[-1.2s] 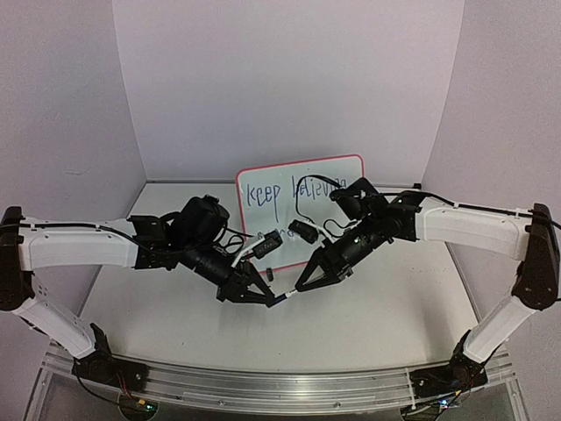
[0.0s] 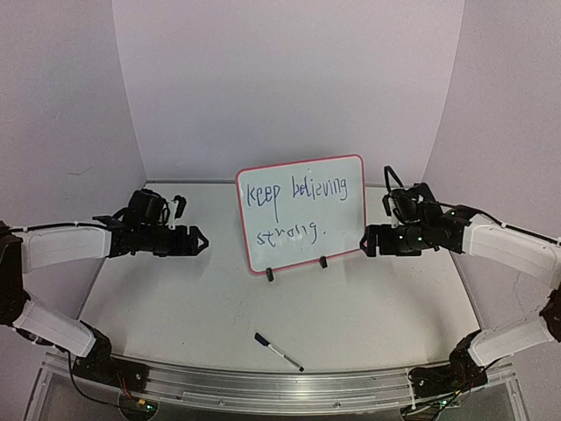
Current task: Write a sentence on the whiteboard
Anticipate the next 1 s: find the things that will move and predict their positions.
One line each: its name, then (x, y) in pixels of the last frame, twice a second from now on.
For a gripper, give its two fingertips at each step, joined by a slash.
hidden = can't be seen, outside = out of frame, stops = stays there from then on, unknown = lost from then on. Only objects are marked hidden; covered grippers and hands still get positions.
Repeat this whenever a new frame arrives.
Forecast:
left gripper: (209, 245)/(208, 241) (161, 207)/(160, 202) (149, 212)/(144, 208)
right gripper: (360, 246)/(361, 243) (405, 224)/(407, 220) (423, 231)/(426, 228)

